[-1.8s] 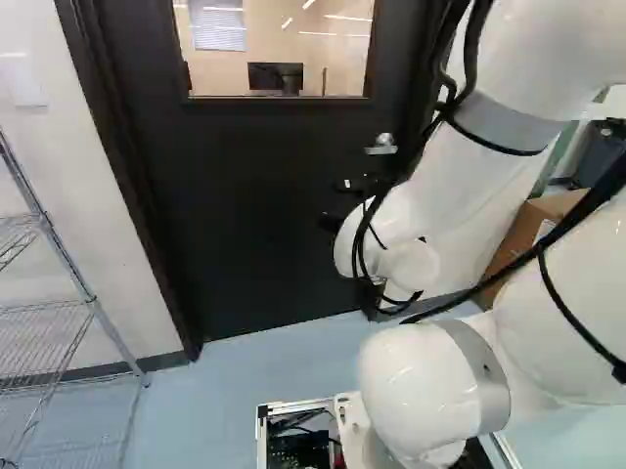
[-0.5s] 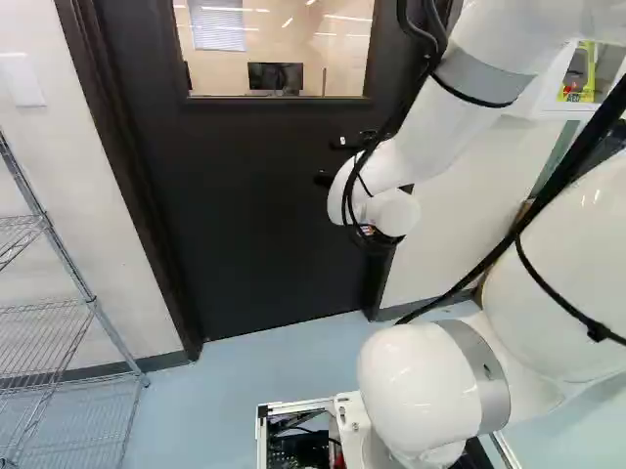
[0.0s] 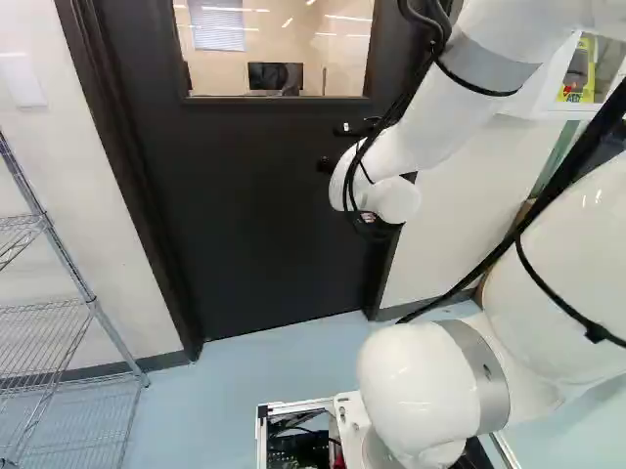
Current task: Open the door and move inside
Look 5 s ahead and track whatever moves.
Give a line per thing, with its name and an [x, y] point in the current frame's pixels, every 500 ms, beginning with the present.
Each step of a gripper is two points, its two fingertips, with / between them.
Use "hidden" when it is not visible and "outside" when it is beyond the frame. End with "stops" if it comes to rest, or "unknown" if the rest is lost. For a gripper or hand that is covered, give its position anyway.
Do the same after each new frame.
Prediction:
robot's right gripper: [324, 158]/[365, 157] [328, 145]/[369, 145] [331, 142]/[371, 143] [330, 140]/[368, 141] [329, 148]/[367, 148] [332, 157]/[368, 158] [331, 167]/[367, 167] [331, 175]/[366, 176] [334, 177]/[370, 178] [345, 172]/[384, 174] [349, 163]/[388, 165]

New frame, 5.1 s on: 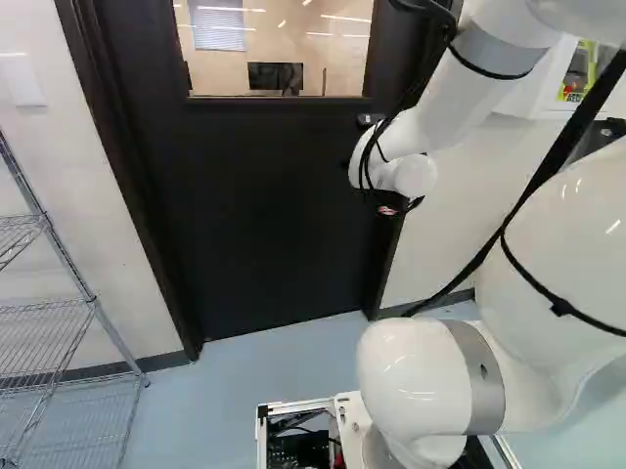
robot's right gripper: [349, 161]/[389, 163] [350, 150]/[391, 152] [350, 137]/[391, 139] [348, 128]/[388, 130] [345, 132]/[384, 134] [344, 143]/[382, 144] [342, 152]/[379, 154] [341, 162]/[377, 163] [342, 166]/[377, 169] [342, 166]/[375, 176] [339, 169]/[368, 185]

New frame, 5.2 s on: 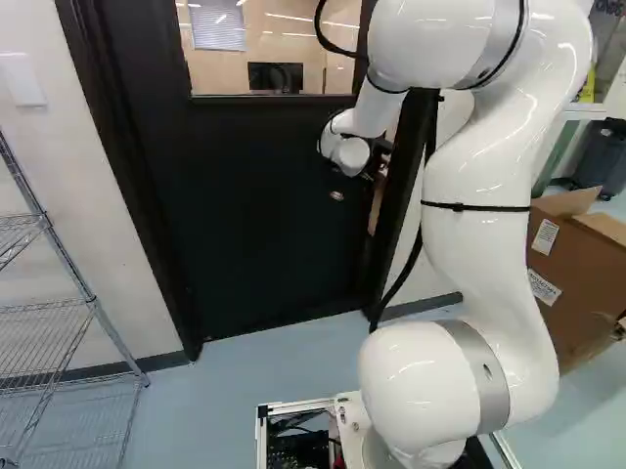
black door with window: [257, 147] [253, 145] [248, 144] [245, 142] [241, 141] [235, 139] [228, 138] [223, 137] stops
robot's right gripper: [336, 169]/[364, 186] [327, 166]/[354, 182] [317, 162]/[343, 177] [302, 161]/[330, 173] [282, 161]/[312, 167] [263, 162]/[293, 161] [249, 163]/[278, 158] [248, 163]/[277, 159] [258, 166]/[288, 161] [268, 168]/[299, 164] [276, 168]/[307, 164]

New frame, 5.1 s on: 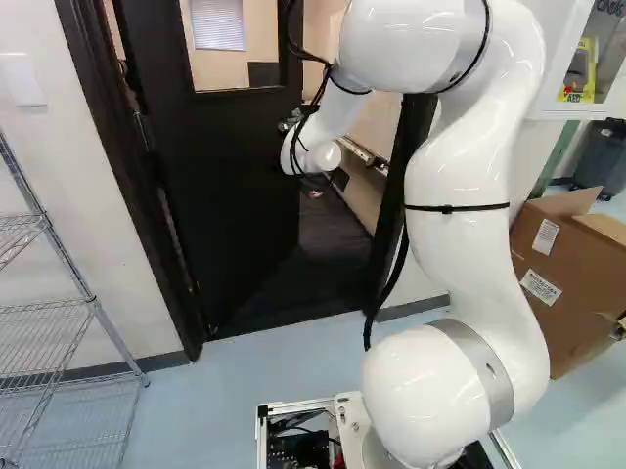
robot's right gripper: [277, 168]/[309, 164] [285, 166]/[318, 163] [294, 165]/[328, 162] [303, 170]/[338, 167] [312, 175]/[350, 172] [322, 178]/[362, 176] [328, 180]/[369, 177] stops

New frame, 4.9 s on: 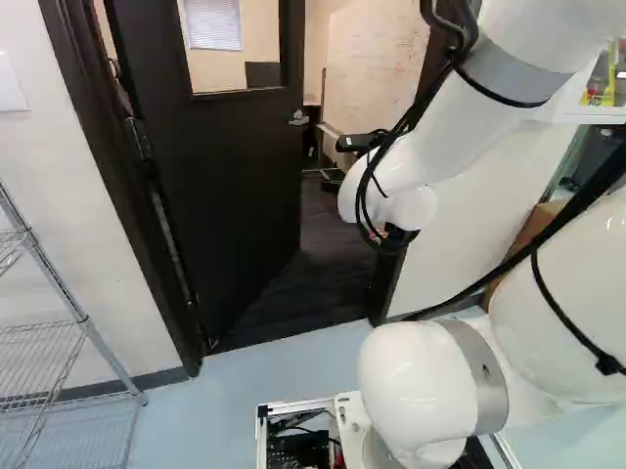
black door with window: [218, 140] [223, 143] [233, 147] [241, 151] [248, 155] [268, 160] [279, 165] [281, 167] [279, 167] [274, 166] [267, 166]
robot's right gripper: [328, 180]/[369, 177] [328, 180]/[369, 177] [328, 180]/[369, 177] [328, 180]/[369, 177] [328, 180]/[369, 177] [328, 180]/[369, 177] [328, 180]/[369, 177] [328, 180]/[369, 177] [325, 176]/[365, 173] [320, 170]/[358, 167] [310, 166]/[346, 163]

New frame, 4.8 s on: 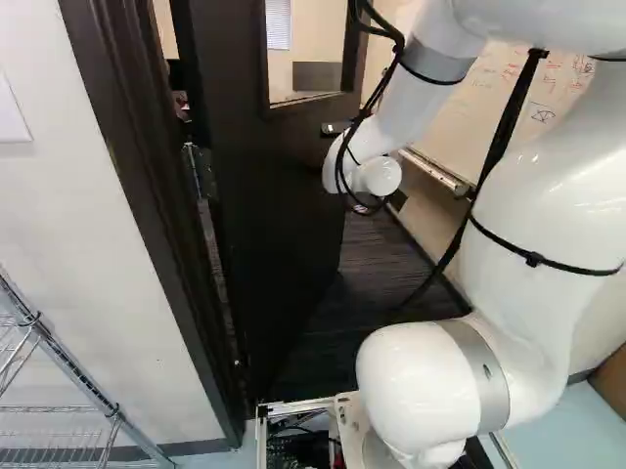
black door with window: [271, 166] [261, 166] [251, 165] [244, 165] [236, 165] [230, 166] [224, 166] [219, 166] [215, 167] [211, 168] [209, 168]
robot's right gripper: [315, 167]/[351, 164] [304, 164]/[339, 161] [293, 161]/[327, 157] [283, 159]/[316, 155] [273, 156]/[305, 152] [262, 156]/[294, 151] [250, 157]/[282, 151] [238, 157]/[270, 150] [229, 157]/[262, 150] [234, 157]/[266, 150] [247, 156]/[279, 150]

